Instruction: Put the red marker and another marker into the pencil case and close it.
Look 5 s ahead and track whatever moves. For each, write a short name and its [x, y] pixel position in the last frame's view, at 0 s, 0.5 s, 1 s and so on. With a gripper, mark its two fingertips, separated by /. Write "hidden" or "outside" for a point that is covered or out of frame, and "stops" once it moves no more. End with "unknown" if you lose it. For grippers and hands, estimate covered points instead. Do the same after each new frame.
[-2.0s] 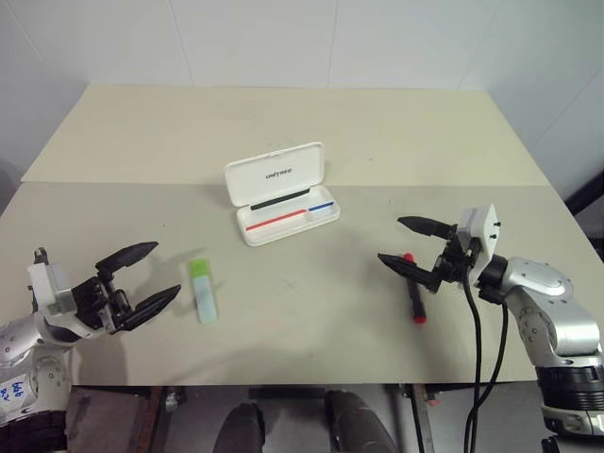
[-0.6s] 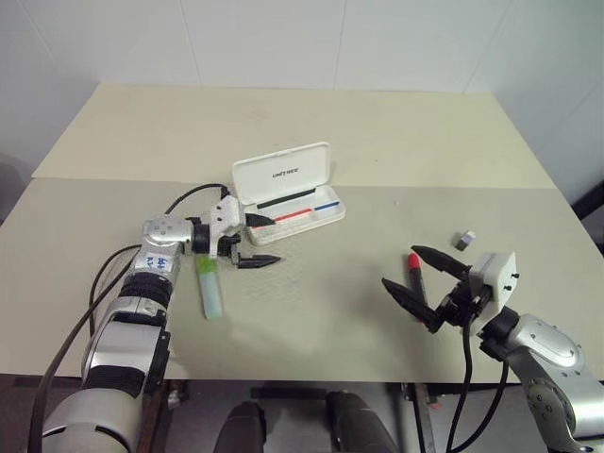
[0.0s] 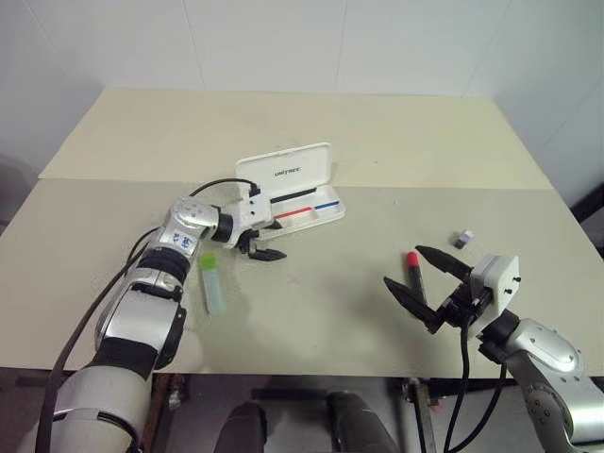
white pencil case: [290, 193] [290, 193] [280, 191] [292, 190] [299, 215] [308, 246] [310, 250] [310, 243] [311, 250] stops
left gripper: [282, 227]/[287, 256] [277, 228]/[281, 236] [267, 231]/[271, 238] [275, 236]/[278, 243] [279, 261]/[282, 268] [285, 289]/[287, 296] [290, 287]/[292, 307] [295, 271]/[299, 318] [307, 252]/[315, 307] [263, 245]/[273, 308] [235, 248]/[238, 308]
right gripper: [415, 247]/[384, 277] [415, 241]/[383, 272] [421, 237]/[390, 271] [423, 235]/[393, 269] [423, 234]/[394, 269] [423, 237]/[394, 271] [423, 239]/[394, 273] [423, 243]/[394, 276] [425, 256]/[395, 287] [444, 267]/[408, 284] [436, 268]/[400, 281]

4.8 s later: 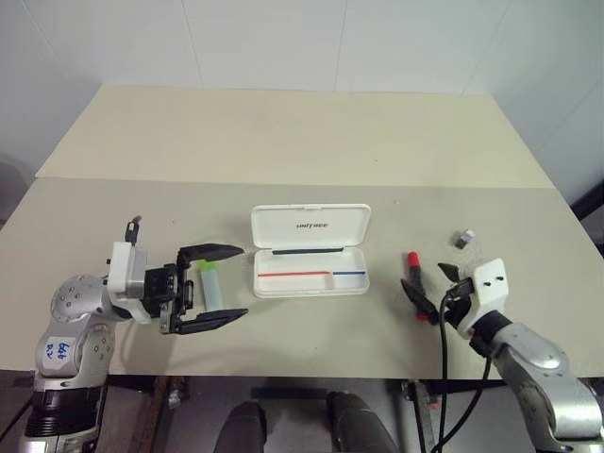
red and black marker: [417, 285] [414, 285] [416, 280] [409, 272] [359, 254] [332, 255] [305, 256] stops
green-capped highlighter: [210, 285] [207, 286] [207, 286] [207, 287] stops
left gripper: [244, 251]/[248, 310] [220, 243]/[224, 305] [217, 241]/[222, 302] [215, 238]/[221, 299] [211, 243]/[217, 302] [209, 246]/[215, 305] [207, 250]/[213, 308] [206, 250]/[212, 308] [193, 250]/[205, 306] [170, 243]/[201, 286] [171, 251]/[213, 273]
right gripper: [438, 264]/[401, 278] [432, 274]/[397, 284] [423, 272]/[403, 281] [409, 267]/[399, 277] [353, 246]/[348, 260] [326, 247]/[323, 261] [299, 249]/[298, 261] [285, 248]/[287, 281] [301, 239]/[299, 290] [363, 219]/[359, 278] [393, 212]/[391, 273]

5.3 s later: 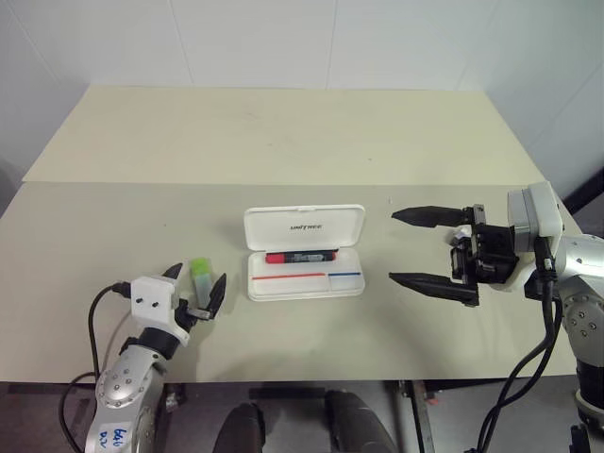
green-capped highlighter: [203, 290] [204, 288] [205, 286] [200, 260] [222, 253] [263, 270] [296, 283] [292, 274] [293, 280] stops
left gripper: [182, 263]/[226, 273] [182, 273]/[221, 278] [187, 280]/[216, 282] [192, 254]/[212, 257] [218, 245]/[232, 256] [264, 260]/[267, 282] [296, 275]/[297, 294] [294, 264]/[296, 283] [298, 258]/[300, 291] [303, 249]/[307, 294] [295, 226]/[303, 278]
right gripper: [391, 215]/[389, 275] [385, 215]/[382, 272] [379, 215]/[375, 270] [382, 216]/[377, 270] [390, 220]/[382, 273] [401, 227]/[388, 278] [437, 248]/[426, 302] [435, 242]/[420, 293] [432, 240]/[415, 291] [429, 238]/[411, 288] [429, 231]/[408, 275]

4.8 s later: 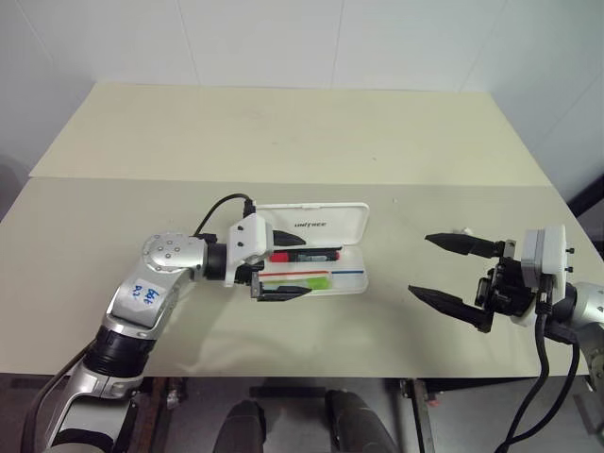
white pencil case: [309, 249] [311, 250] [308, 250] [302, 250] [290, 250] [293, 251] [296, 251] [300, 252] stops
red and black marker: [305, 256] [306, 256] [303, 256] [298, 256] [287, 257] [290, 257] [293, 257] [297, 257] stops
green-capped highlighter: [293, 283] [293, 284] [292, 284] [288, 285] [278, 286] [281, 287] [284, 287] stops
small grey and white eraser: [463, 237] [464, 238] [462, 237] [457, 235] [448, 234] [447, 234] [401, 249] [355, 264] [333, 274] [339, 277] [344, 281]
left gripper: [307, 243]/[312, 290] [278, 200]/[289, 260] [258, 195]/[269, 260] [243, 204]/[251, 267] [233, 210]/[240, 275] [232, 210]/[240, 273] [215, 226]/[220, 290] [198, 243]/[201, 307] [182, 246]/[186, 308] [179, 238]/[185, 300] [176, 231]/[185, 291]
right gripper: [425, 238]/[408, 287] [436, 221]/[410, 258] [468, 215]/[428, 232] [481, 222]/[443, 232] [472, 225]/[431, 229] [456, 231]/[439, 235] [403, 245]/[392, 252] [350, 259]/[345, 270] [330, 265]/[329, 282] [336, 259]/[336, 290] [341, 253]/[342, 298]

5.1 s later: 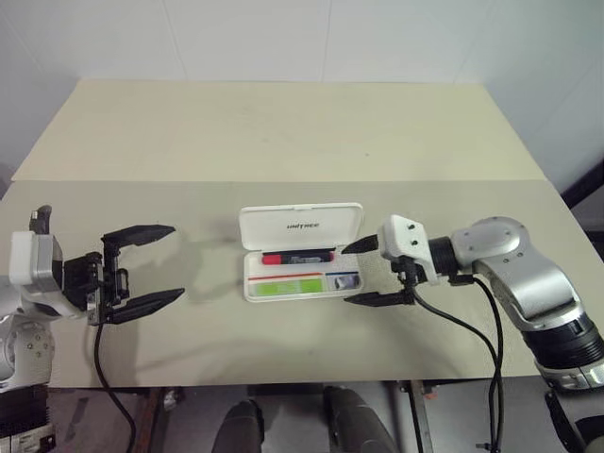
white pencil case: [301, 252] [301, 251] [302, 249] [306, 249] [313, 247] [314, 248] [315, 255] [315, 264] [314, 268] [311, 267] [310, 270]
left gripper: [176, 229]/[185, 290] [171, 198]/[189, 248] [169, 167]/[194, 206] [199, 165]/[214, 185] [239, 172]/[245, 179] [274, 191]/[277, 195] [288, 209]/[291, 213] [299, 241]/[301, 245] [304, 256]/[304, 261] [303, 253]/[303, 258] [287, 205]/[289, 213]
right gripper: [342, 252]/[343, 299] [369, 228]/[361, 273] [400, 201]/[379, 242] [417, 198]/[393, 241] [434, 208]/[412, 252] [441, 216]/[417, 260] [448, 215]/[422, 260] [450, 213]/[423, 258] [449, 214]/[422, 257] [444, 210]/[418, 254] [433, 197]/[411, 242]

